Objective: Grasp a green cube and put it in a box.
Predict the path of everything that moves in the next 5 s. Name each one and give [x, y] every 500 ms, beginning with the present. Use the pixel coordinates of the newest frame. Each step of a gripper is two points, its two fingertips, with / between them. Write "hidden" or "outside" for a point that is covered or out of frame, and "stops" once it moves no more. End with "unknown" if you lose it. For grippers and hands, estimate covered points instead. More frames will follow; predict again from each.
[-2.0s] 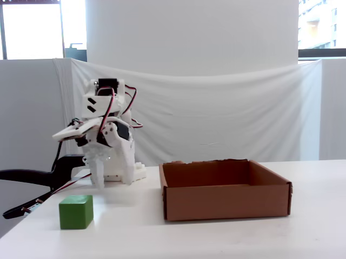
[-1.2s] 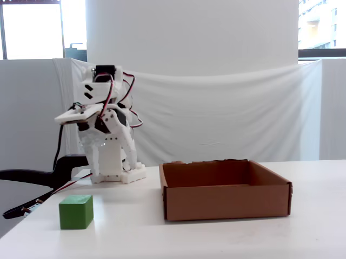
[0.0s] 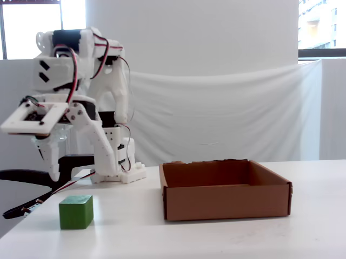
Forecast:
green cube: [76, 212] [76, 212] [76, 212] [76, 212] [76, 212] [108, 190] [141, 168] [171, 154] [191, 173] [211, 192] [211, 192]
gripper: [64, 200]/[97, 200] [58, 221]/[91, 221] [59, 235]/[83, 235] [66, 241]/[84, 241] [69, 243]/[80, 243] [81, 235]/[89, 235] [121, 201]/[128, 200] [167, 169]/[174, 168] [191, 185]/[199, 183] [194, 200]/[202, 198] [155, 173]/[163, 172]

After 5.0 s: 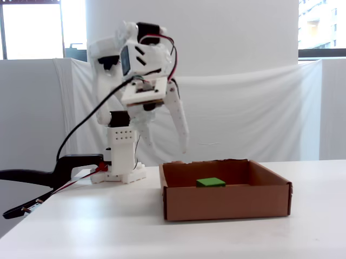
gripper: [155, 173]/[163, 172] [112, 181]/[120, 180] [105, 201]/[112, 200] [102, 206]/[110, 206] stops

